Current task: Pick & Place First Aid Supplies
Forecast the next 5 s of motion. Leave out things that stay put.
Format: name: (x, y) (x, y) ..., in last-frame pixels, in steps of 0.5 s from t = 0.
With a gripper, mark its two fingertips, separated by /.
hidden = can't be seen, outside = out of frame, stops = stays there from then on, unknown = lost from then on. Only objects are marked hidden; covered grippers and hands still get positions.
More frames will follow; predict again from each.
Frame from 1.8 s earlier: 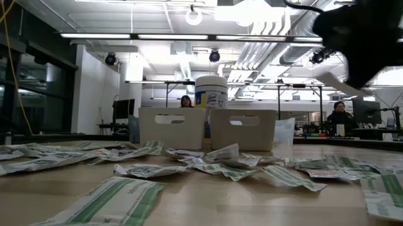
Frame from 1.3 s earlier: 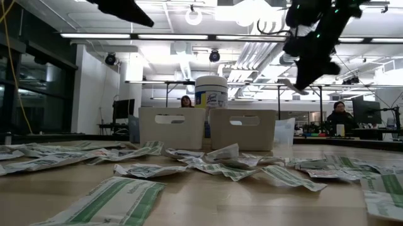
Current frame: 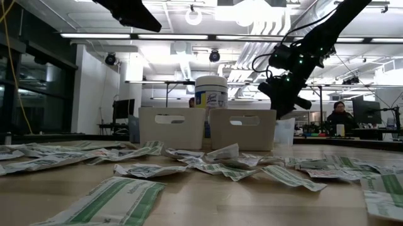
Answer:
green and white bandage packet: (387, 168) (387, 168) (387, 168) (387, 168) (387, 168) (387, 168) (387, 168) (393, 165) (397, 152) (394, 132) (392, 112)
robot's left gripper: (159, 28)/(160, 26) (151, 28)/(152, 26) (132, 18)/(129, 15) (113, 3)/(105, 0) outside outside outside outside stops
robot's right gripper: (270, 120)/(272, 121) (271, 115)/(278, 117) (283, 93)/(288, 97) (333, 79)/(340, 87) (397, 73)/outside outside outside outside outside outside outside

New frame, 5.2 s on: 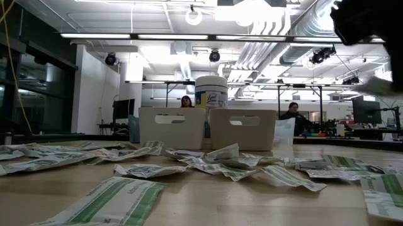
green and white bandage packet: (378, 87) (295, 63) (276, 82) hidden hidden hidden hidden hidden hidden hidden hidden
robot's right gripper: (399, 94)/(399, 94) (300, 70)/(300, 70) (278, 85)/(278, 85) (256, 103)/(256, 103) (246, 117)/(246, 117) (247, 121)/(248, 121) (247, 110)/(254, 115) (270, 100)/(279, 104) (310, 83)/(320, 89) (385, 42)/(394, 56) outside

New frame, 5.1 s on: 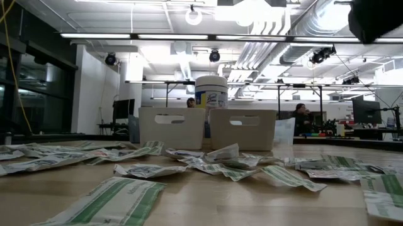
green and white bandage packet: hidden hidden hidden hidden hidden hidden (351, 100) (301, 81) (263, 89) hidden hidden
robot's right gripper: outside outside outside outside outside outside outside (311, 77)/(311, 77) (271, 87)/(271, 87) (265, 118)/(265, 118) (262, 117)/(267, 119)

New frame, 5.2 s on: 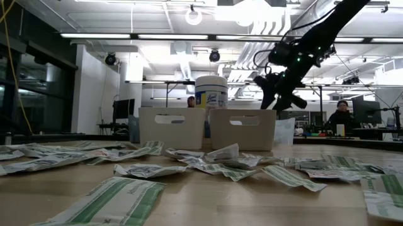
white printed first aid sachet: (382, 170) (382, 170) (382, 170) (382, 170) (382, 170) (382, 170) (382, 170) (389, 167) (383, 160) (347, 107) (285, 81)
robot's right gripper: (261, 112)/(268, 116) (268, 81)/(274, 87) (296, 62)/(302, 71) (335, 33)/(336, 50) outside/(395, 78) outside/(397, 136) outside/(393, 158) outside/(398, 189) outside (364, 116)/(364, 116) (291, 84)/(291, 84)

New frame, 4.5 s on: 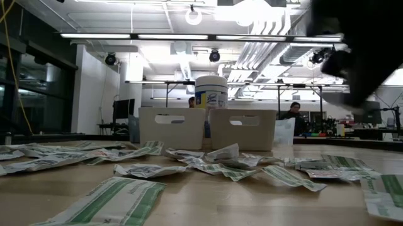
white printed first aid sachet: (344, 102) (281, 80) (261, 78) (242, 92) (232, 109) hidden hidden hidden hidden hidden hidden
robot's right gripper: (355, 110)/(354, 110) (289, 85)/(289, 85) (268, 85)/(268, 85) (243, 105)/(243, 105) (237, 114)/(237, 114) (242, 114)/(247, 118) (265, 85)/(270, 93) (298, 57)/(294, 72) (345, 101)/(329, 115) (342, 150)/(329, 153) (353, 155)/(337, 156)

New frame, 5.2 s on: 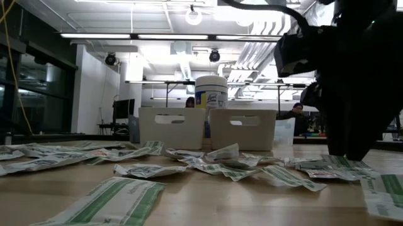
green and white bandage packet: (347, 164) (343, 161) (317, 123) (291, 84) (270, 68) (262, 85) hidden hidden hidden hidden hidden
robot's right gripper: (351, 160)/(336, 159) (348, 173)/(343, 171) (359, 154)/(359, 154) (317, 82)/(317, 82) (273, 72)/(273, 72) (266, 86)/(266, 86) (265, 110)/(265, 110) (268, 124)/(269, 124) (262, 121)/(268, 123) (261, 102)/(266, 105) (264, 83)/(267, 89)

